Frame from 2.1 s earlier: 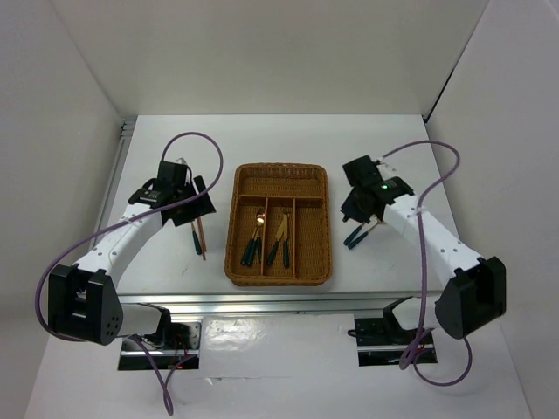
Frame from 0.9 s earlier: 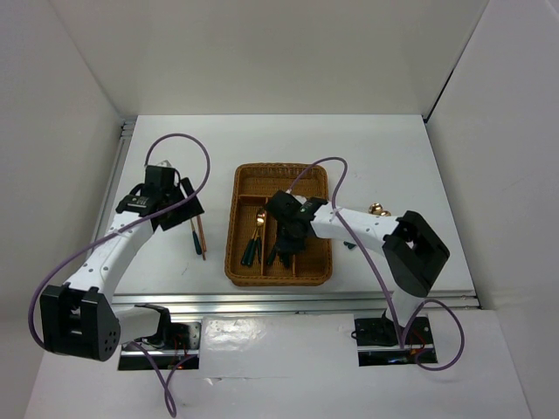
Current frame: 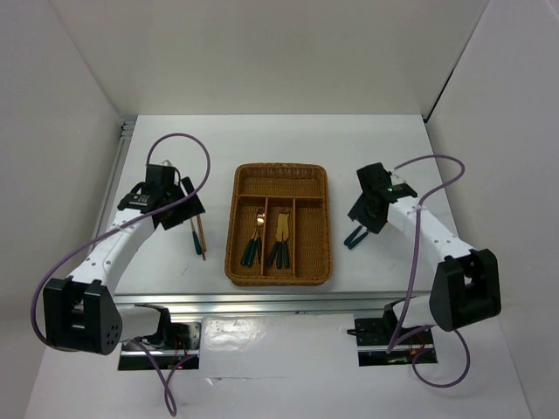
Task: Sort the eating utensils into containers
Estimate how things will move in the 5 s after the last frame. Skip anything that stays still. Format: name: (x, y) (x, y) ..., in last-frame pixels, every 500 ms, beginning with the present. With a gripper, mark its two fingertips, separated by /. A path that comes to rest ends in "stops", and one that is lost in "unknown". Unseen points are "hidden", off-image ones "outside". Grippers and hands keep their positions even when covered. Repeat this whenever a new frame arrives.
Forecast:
gold spoon with dark green handle: (369, 229) (369, 229) (369, 228) (369, 228) (355, 222) (329, 210) (313, 233) (312, 240) stops
robot's right gripper: (355, 220)/(367, 228) (358, 238)/(367, 244) (356, 238)/(365, 245) (356, 242)/(363, 246) (361, 244)/(364, 246) (321, 217)/(324, 219) (307, 249)/(311, 250) (301, 250)/(317, 252) (339, 207)/(355, 214) (345, 232)/(357, 237) (345, 237)/(354, 241)

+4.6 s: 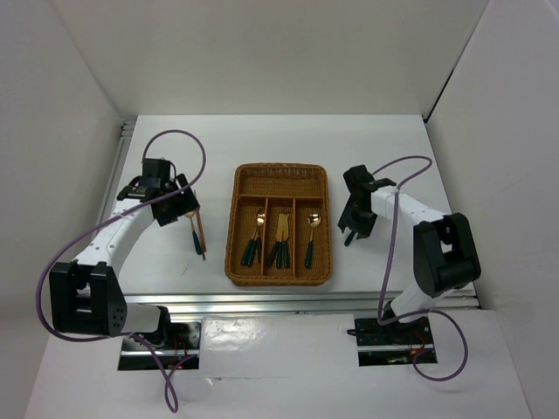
gold spoon with dark green handle: (360, 223) (359, 222) (351, 210) (327, 211) (316, 231) (316, 236) (315, 241) stops
robot's left gripper: (177, 218)/(197, 207) (176, 217)/(196, 207) (175, 217)/(196, 206) (173, 220)/(193, 208) (172, 221)/(193, 209) (173, 223)/(193, 212) (174, 228)/(194, 216) (185, 241)/(205, 232) (184, 247)/(200, 238) (185, 247)/(198, 240) (187, 243)/(196, 238)
robot's right gripper: (345, 232)/(357, 237) (346, 238)/(353, 241) (344, 229)/(347, 231) (306, 237)/(310, 237) (308, 254)/(312, 255) (312, 256)/(316, 257) (306, 253)/(322, 254) (314, 218)/(331, 220) (333, 210)/(349, 214) (340, 209)/(353, 213) (340, 212)/(353, 217)

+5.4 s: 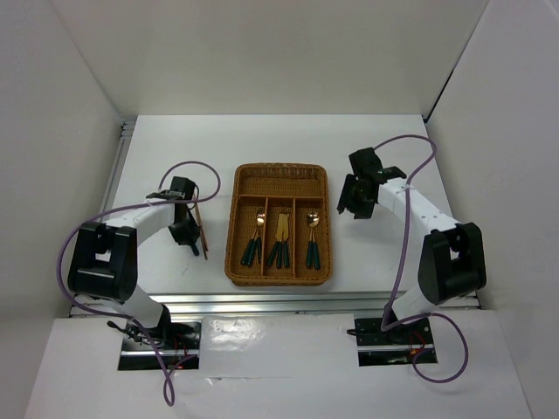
gold spoon with dark green handle: (188, 231) (186, 215) (256, 213) (299, 219) (306, 228) (309, 233) (311, 238) (306, 240) stops
robot's left gripper: (189, 243)/(193, 240) (188, 222)/(193, 220) (260, 213)/(265, 213) (294, 237)/(299, 237) (302, 240)/(307, 240) (301, 248)/(306, 249) (303, 249)/(311, 249) (299, 239)/(314, 240) (231, 197)/(250, 192) (192, 242)/(204, 235) (194, 243)/(203, 238)
robot's right gripper: (341, 212)/(354, 217) (346, 209)/(359, 215) (358, 214)/(371, 221) (370, 213)/(384, 222) (367, 216)/(381, 225) (366, 218)/(380, 227) (366, 219)/(380, 227) (364, 218)/(378, 227) (359, 210)/(371, 217) (354, 207)/(366, 214) (354, 205)/(365, 213)

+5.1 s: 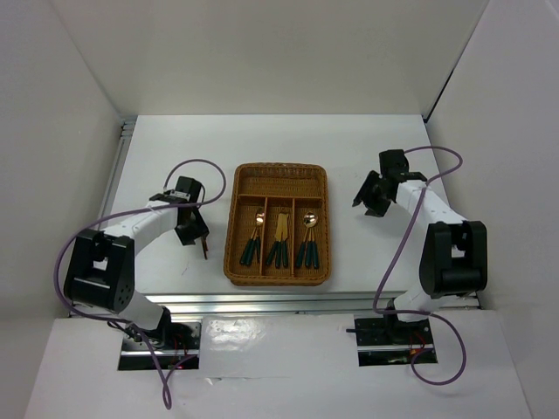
copper chopstick: (201, 230) (200, 230) (198, 230) (196, 229) (194, 229) (189, 231) (188, 231) (187, 232) (185, 232) (185, 227) (207, 199)
robot's left gripper: (194, 242)/(203, 237) (195, 241)/(202, 237) (196, 238)/(202, 235) (195, 236)/(199, 235) (194, 235)/(199, 232) (194, 234)/(198, 232) (181, 239)/(192, 234) (182, 245)/(191, 240) (185, 245)/(190, 243) (186, 243)/(187, 242) (208, 210)/(209, 210)
robot's right gripper: (354, 205)/(365, 212) (355, 205)/(366, 212) (355, 206)/(366, 213) (355, 205)/(366, 212) (355, 205)/(366, 212) (355, 205)/(365, 211) (355, 206)/(365, 212) (354, 206)/(364, 213) (354, 206)/(364, 213) (354, 207)/(364, 214) (334, 181)/(343, 187)

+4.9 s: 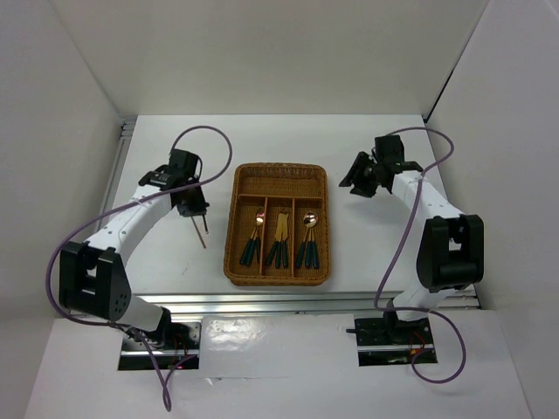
copper chopstick: (201, 199) (245, 196) (257, 195) (261, 192) (261, 177) (281, 167) (284, 170) (283, 179) (283, 180) (280, 182) (282, 185)
robot's left gripper: (203, 213)/(204, 212) (243, 213)/(244, 213) (255, 213)/(256, 213) (258, 210)/(259, 210) (250, 208)/(264, 208) (202, 193)/(219, 187) (185, 198)/(201, 191) (183, 200)/(199, 193) (183, 203)/(199, 196) (182, 204)/(198, 197) (181, 209)/(197, 202)
robot's right gripper: (340, 185)/(350, 191) (287, 174)/(299, 177) (259, 185)/(271, 185) (250, 198)/(258, 197) (255, 183)/(255, 183) (283, 161)/(283, 161) (283, 173)/(283, 173) (278, 182)/(278, 182) (282, 181)/(282, 181) (282, 182)/(282, 182) (283, 187)/(286, 181)

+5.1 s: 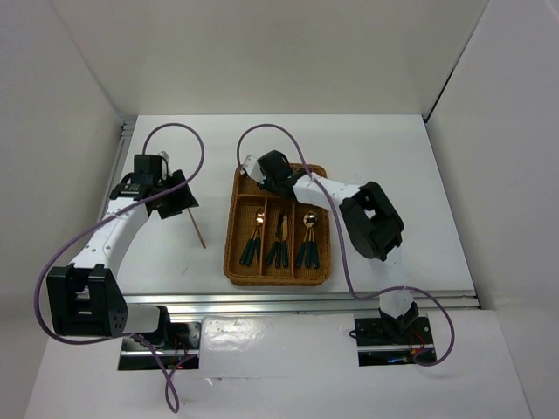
copper chopstick: (194, 220) (194, 220) (194, 220) (194, 220) (194, 219) (195, 216) (202, 210) (211, 202) (215, 198) (219, 194) (224, 189)
robot's left gripper: (181, 211)/(197, 203) (180, 221)/(195, 213) (190, 224)/(203, 218) (192, 223)/(200, 220) (192, 218)/(195, 217) (193, 219)/(194, 218) (203, 206)/(204, 206) (211, 201)/(212, 201) (216, 197)/(218, 196) (218, 196)/(220, 195) (206, 200)/(218, 191)
robot's right gripper: (282, 187)/(285, 181) (287, 158)/(296, 149) (293, 178)/(304, 171) (291, 180)/(301, 174) (287, 183)/(297, 177) (265, 193)/(274, 185) (244, 194)/(256, 184) (225, 219)/(236, 204) (218, 217)/(230, 204) (217, 217)/(223, 211) (231, 206)/(231, 206)

